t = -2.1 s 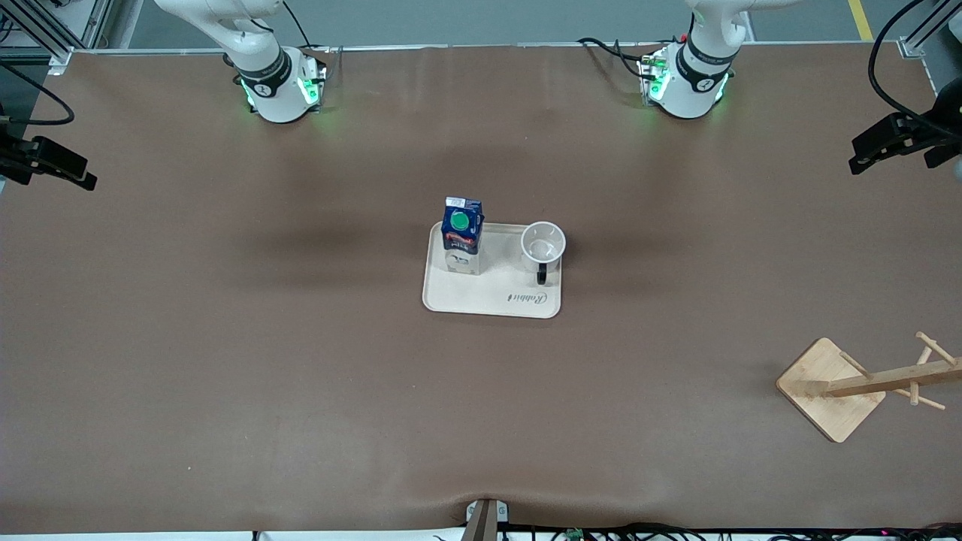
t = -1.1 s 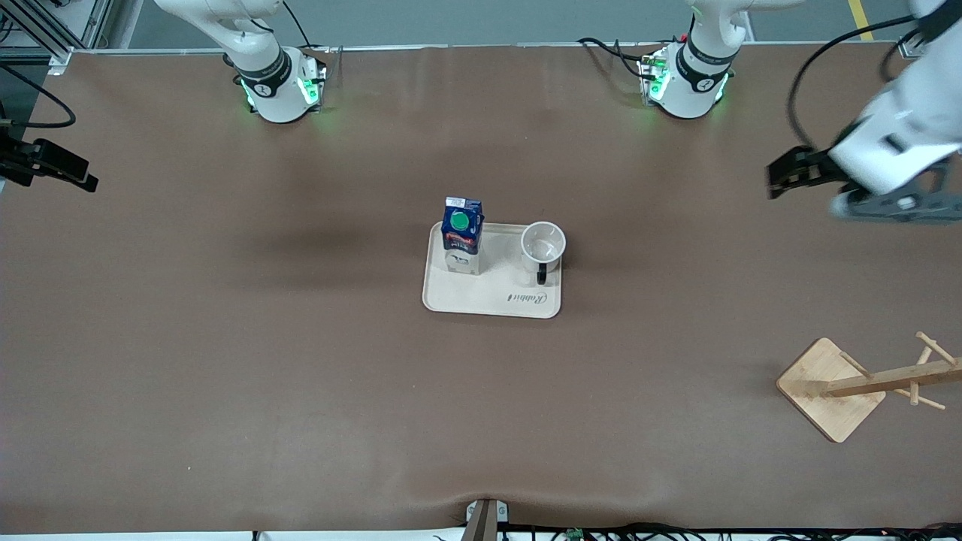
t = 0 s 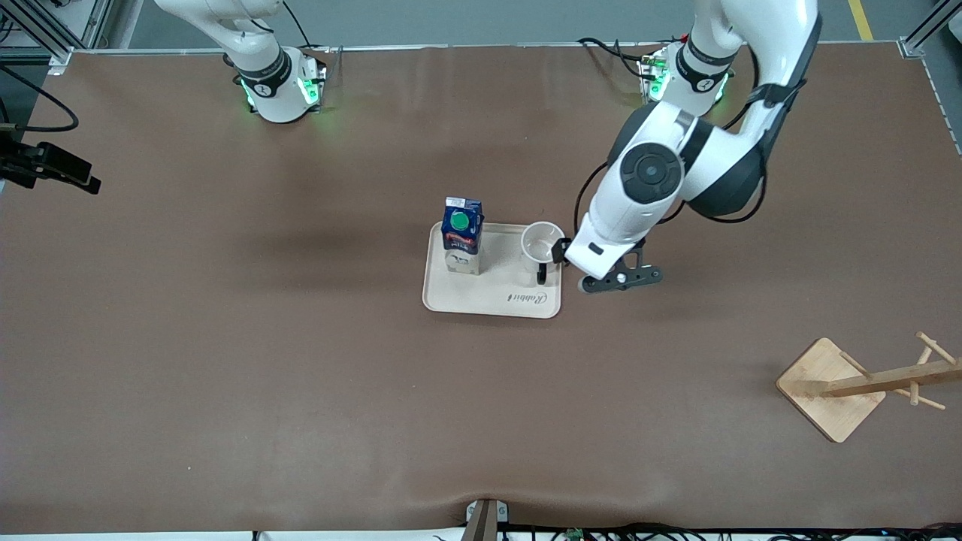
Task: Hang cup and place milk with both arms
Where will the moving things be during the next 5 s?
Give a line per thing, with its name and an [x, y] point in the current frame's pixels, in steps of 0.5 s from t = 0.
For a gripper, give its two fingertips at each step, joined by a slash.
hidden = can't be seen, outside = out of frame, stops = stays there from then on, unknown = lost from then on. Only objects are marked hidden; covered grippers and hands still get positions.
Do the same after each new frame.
white smiley mug: [543, 248] [543, 248] [543, 248] [543, 248] [541, 268] [614, 270] [737, 275] [828, 280] [886, 291] [900, 300] [914, 302]
robot's left gripper: [567, 260]/[613, 253] [561, 254]/[597, 249] [551, 245]/[581, 242] [554, 249]/[568, 248] [559, 262]/[562, 261] [628, 262]/[632, 262] [770, 272]/[774, 273] [878, 277]/[883, 278] [920, 298]/[925, 300] [935, 304]/[940, 306] [956, 301]/[960, 303]
robot's right gripper: [36, 183]/[96, 188] [38, 185]/[97, 190] [41, 195]/[102, 199] [74, 217]/[130, 221] [157, 231]/[207, 234] [319, 214]/[367, 224] [406, 222]/[449, 234] [430, 218]/[472, 228] [437, 210]/[479, 220] [442, 214]/[483, 225] [444, 215]/[475, 224]

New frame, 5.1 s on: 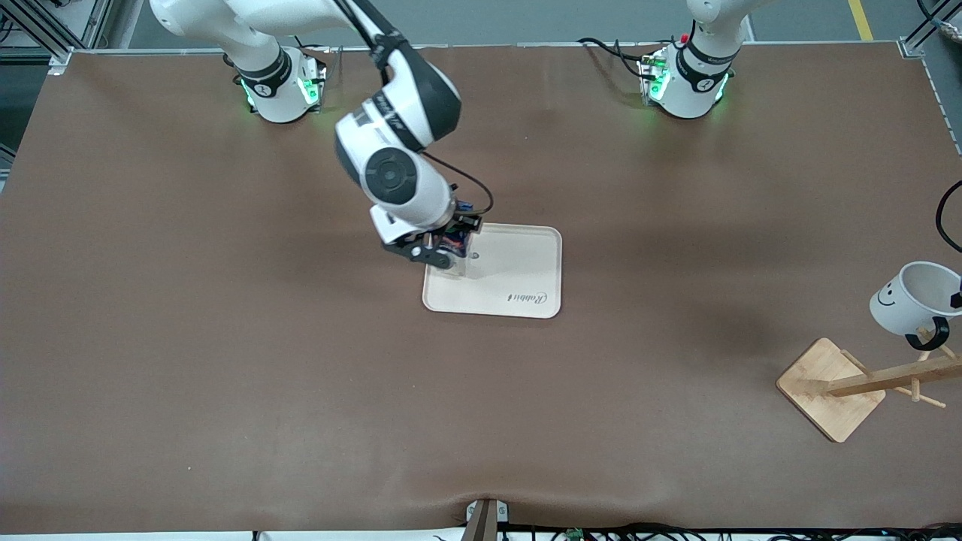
white smiley mug: [917, 302] [912, 316] [908, 330] [903, 344] stops
blue and white milk carton: [454, 237] [369, 239] [285, 240] [202, 242] [207, 240] [211, 238] stops
robot's left gripper: [957, 303]/[960, 305] [933, 303]/outside [873, 272]/[934, 277] [864, 239]/[927, 239] [870, 216]/[939, 217] [841, 173]/[910, 176] [828, 154]/[896, 158] [826, 152]/[893, 153] [807, 150]/[873, 148] [811, 149]/[878, 147] [818, 147]/[884, 145]
robot's right gripper: [437, 216]/[469, 226] [328, 227]/[357, 244] [208, 224]/[241, 235] [170, 223]/[199, 229] [182, 221]/[208, 226] [181, 220]/[208, 225] [159, 210]/[198, 216] [123, 207]/[172, 207] [36, 176]/[98, 176] [18, 167]/[81, 169] [17, 164]/[79, 159]

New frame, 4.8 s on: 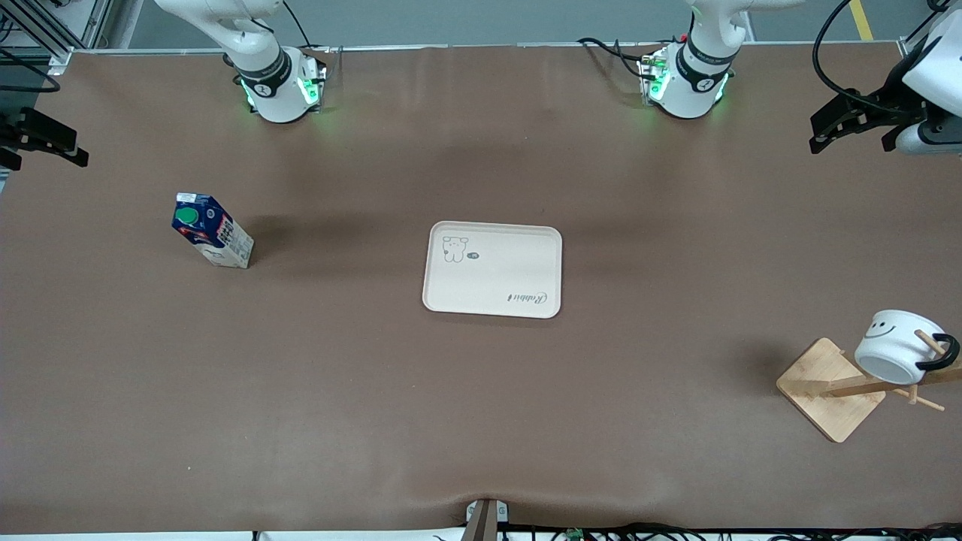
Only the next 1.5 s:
robot's right gripper: [22, 164]/[84, 161] [15, 163]/[78, 159] outside/[64, 154] outside/[57, 167]

